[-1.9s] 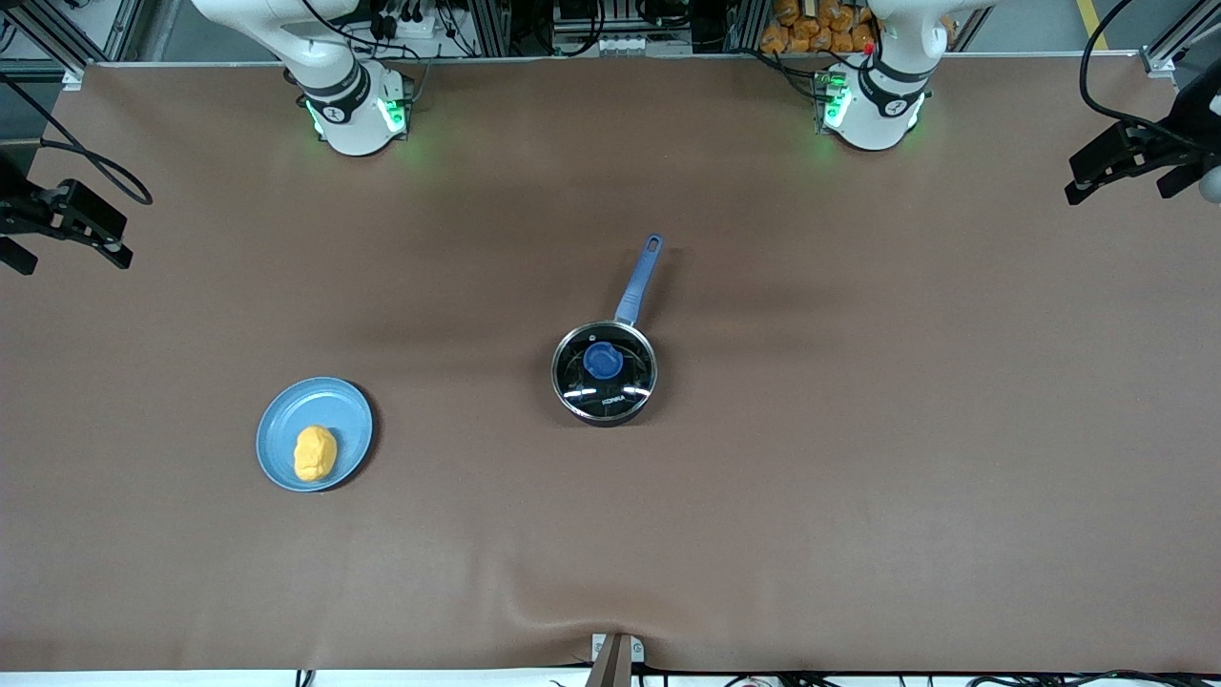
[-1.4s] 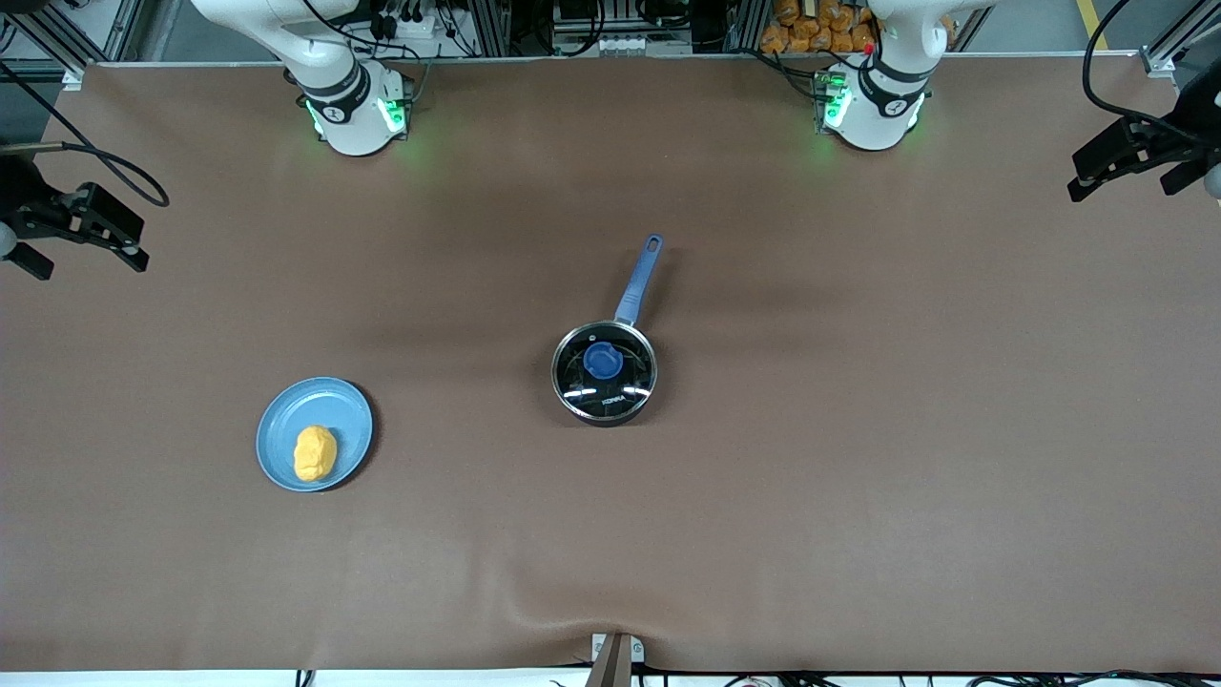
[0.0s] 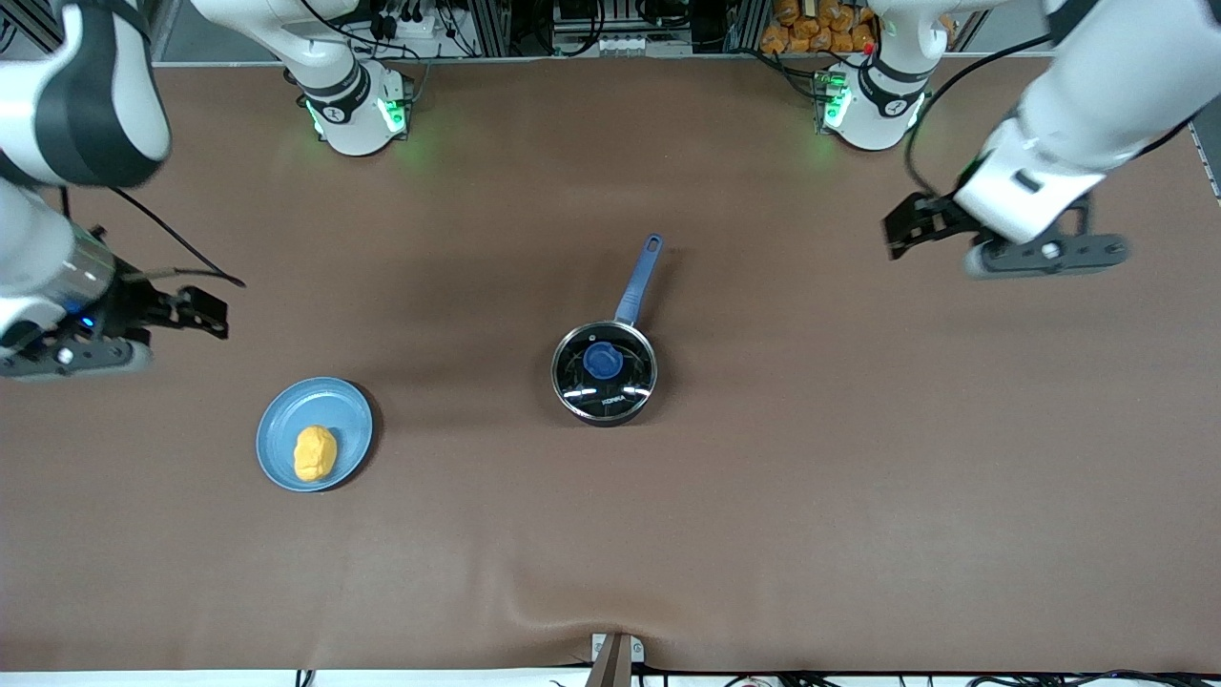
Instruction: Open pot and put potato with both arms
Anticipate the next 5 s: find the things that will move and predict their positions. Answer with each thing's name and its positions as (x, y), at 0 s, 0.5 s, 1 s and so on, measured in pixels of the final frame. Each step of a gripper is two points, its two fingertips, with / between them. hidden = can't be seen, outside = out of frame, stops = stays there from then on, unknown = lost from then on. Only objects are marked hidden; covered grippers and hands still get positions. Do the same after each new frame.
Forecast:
robot's left gripper: (891, 256)/(967, 251) (740, 299)/(807, 283) (642, 333)/(701, 309) (606, 345)/(661, 321) (585, 365)/(633, 335) (584, 376)/(620, 335) (588, 380)/(621, 339) (589, 382)/(621, 342) (586, 379)/(619, 340) (590, 377)/(618, 347) (592, 382)/(612, 359)
robot's right gripper: (153, 341)/(224, 333) (196, 373)/(260, 366) (219, 400)/(277, 395) (247, 426)/(301, 423) (275, 444)/(326, 441) (286, 447)/(336, 444) stops

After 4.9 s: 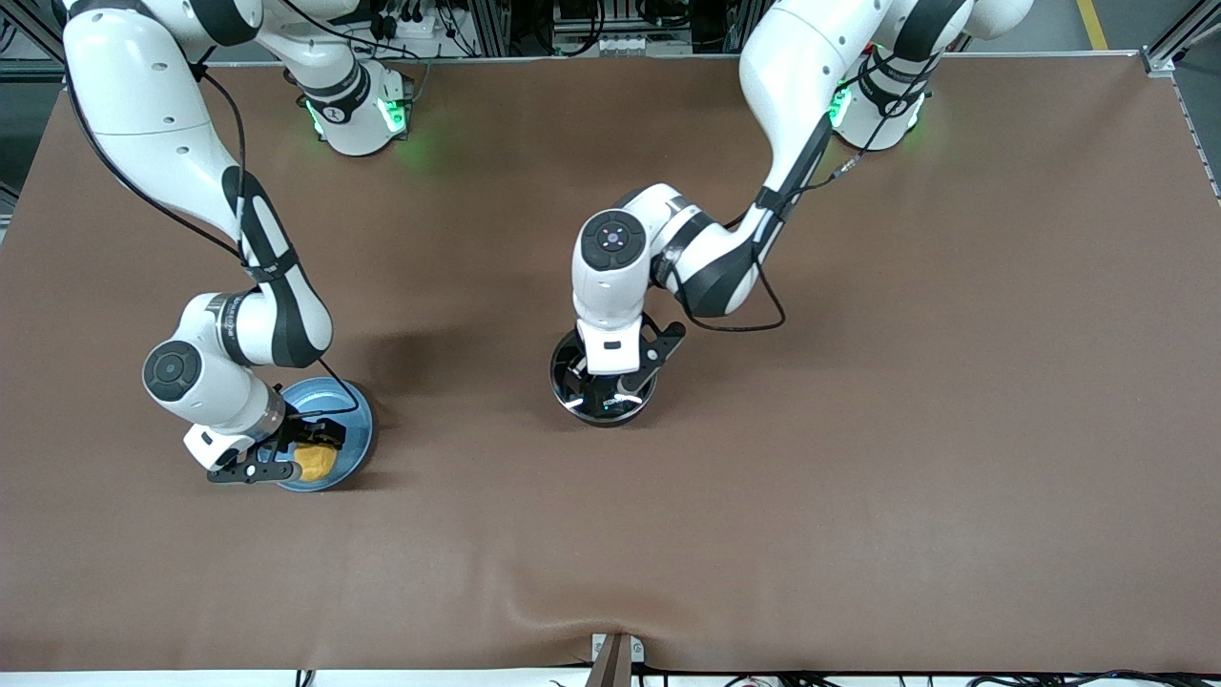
yellow potato: (315, 452) (297, 446) (280, 441) (269, 433) (403, 391) (526, 358) (590, 367) (603, 375) (603, 380) stops
glass lid with blue knob: (603, 368) (737, 361) (871, 353) (1000, 346) (1019, 358) (1024, 369) (981, 369) (953, 366) (939, 371) stops
robot's left gripper: (592, 379)/(612, 357) (644, 388)/(664, 363) (827, 359)/(853, 334) (995, 353)/(1024, 331) (1070, 354)/(1097, 337) (1015, 374)/(1038, 360) (972, 371)/(994, 360) (944, 369)/(967, 360) (932, 371)/(956, 362) (945, 384)/(993, 367) (1014, 365)/(1073, 342)
robot's right gripper: (286, 447)/(336, 445) (299, 449)/(329, 447) (294, 452)/(323, 451) (254, 423)/(288, 419) (406, 369)/(440, 372) (520, 344)/(553, 348) (584, 356)/(615, 360) (591, 365)/(620, 368) (592, 375)/(621, 378) stops

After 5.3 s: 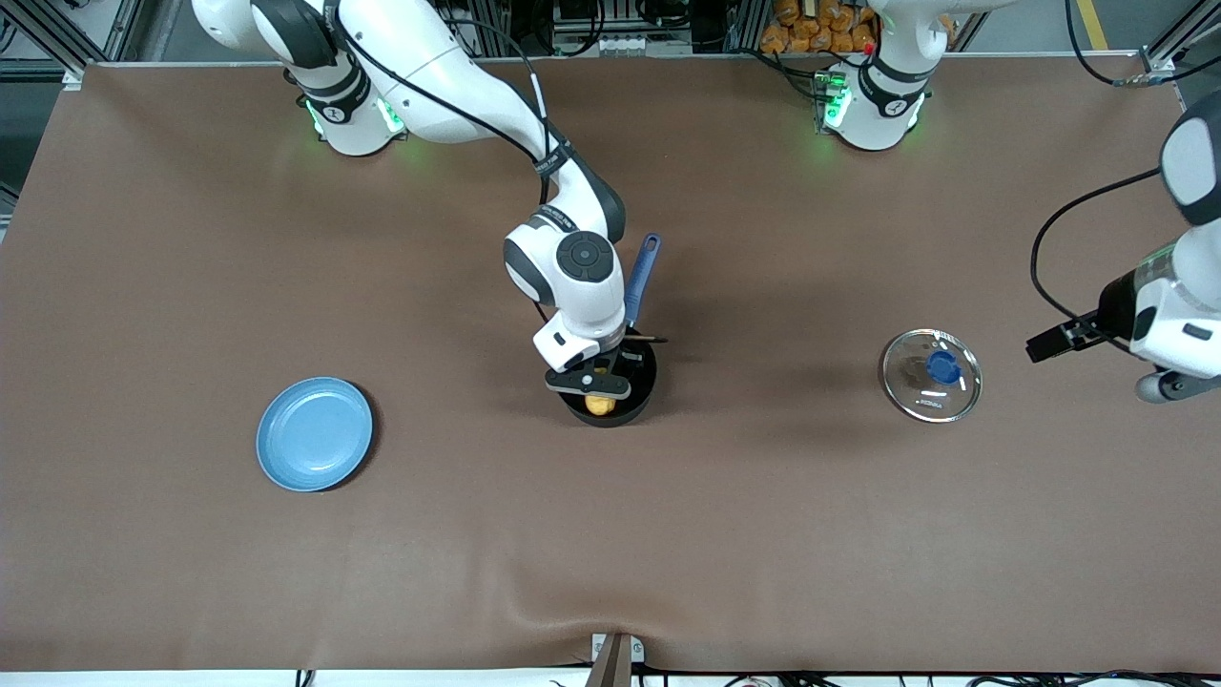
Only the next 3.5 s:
robot's left gripper: (1036, 356)/(1100, 332) (1035, 324)/(1106, 304) (1025, 309)/(1099, 290) (1022, 295)/(1097, 277) (1026, 286)/(1102, 268) (1030, 284)/(1107, 266) (1023, 250)/(1102, 233) (1036, 244)/(1116, 228)
robot's right gripper: (585, 379)/(620, 383) (583, 376)/(619, 380) (524, 321)/(567, 330) (300, 242)/(371, 250) (119, 216)/(205, 211) (4, 223)/(93, 215) outside/(81, 228) outside/(82, 275)

